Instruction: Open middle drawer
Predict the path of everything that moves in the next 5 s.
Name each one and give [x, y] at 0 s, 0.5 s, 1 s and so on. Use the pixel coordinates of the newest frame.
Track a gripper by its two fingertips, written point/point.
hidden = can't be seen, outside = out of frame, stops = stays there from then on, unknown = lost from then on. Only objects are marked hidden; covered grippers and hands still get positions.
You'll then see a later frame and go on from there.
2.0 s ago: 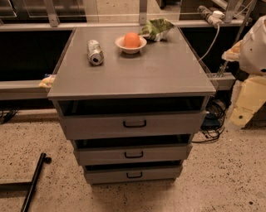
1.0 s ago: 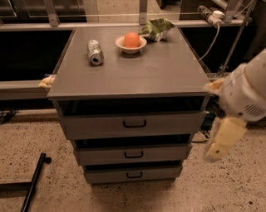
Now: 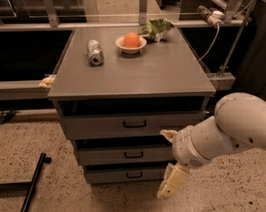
robot gripper: [160, 132]/[161, 197] [159, 138]/[163, 201] [156, 140]/[163, 197] [158, 143]/[164, 192] [161, 144]/[166, 191] [164, 144]/[168, 189] [167, 142]/[170, 186] [167, 140]/[171, 182] [168, 138]/[171, 177] [166, 139]/[170, 178] [165, 140]/[170, 179]

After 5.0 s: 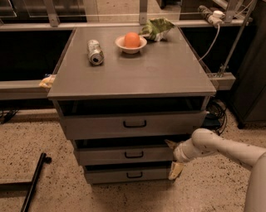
robot gripper: [165, 140]/[170, 179] [166, 141]/[172, 180] [169, 142]/[175, 182] [171, 145]/[178, 185] [172, 146]/[180, 186] [173, 147]/[181, 187] [174, 148]/[182, 189] [180, 172]/[190, 205] [185, 198]/[196, 210] [181, 189]/[198, 210] [171, 176]/[197, 210]

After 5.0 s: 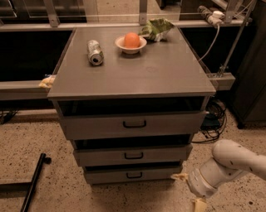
robot gripper: [171, 176]/[197, 210] [166, 171]/[193, 210] [168, 164]/[190, 210] [168, 156]/[185, 209] [169, 150]/[182, 202] [171, 145]/[181, 194] [172, 139]/[180, 185] [171, 138]/[178, 182] [170, 136]/[176, 179] [168, 135]/[174, 177] [166, 135]/[173, 176]

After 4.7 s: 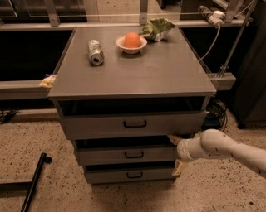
robot gripper: [168, 135]/[173, 176] [166, 135]/[172, 176] [166, 136]/[173, 176] [168, 137]/[174, 177] [170, 138]/[176, 177] [172, 140]/[177, 178] [172, 140]/[177, 178] [173, 140]/[178, 180] [174, 141]/[179, 181] [175, 143]/[181, 183] [177, 146]/[183, 187]

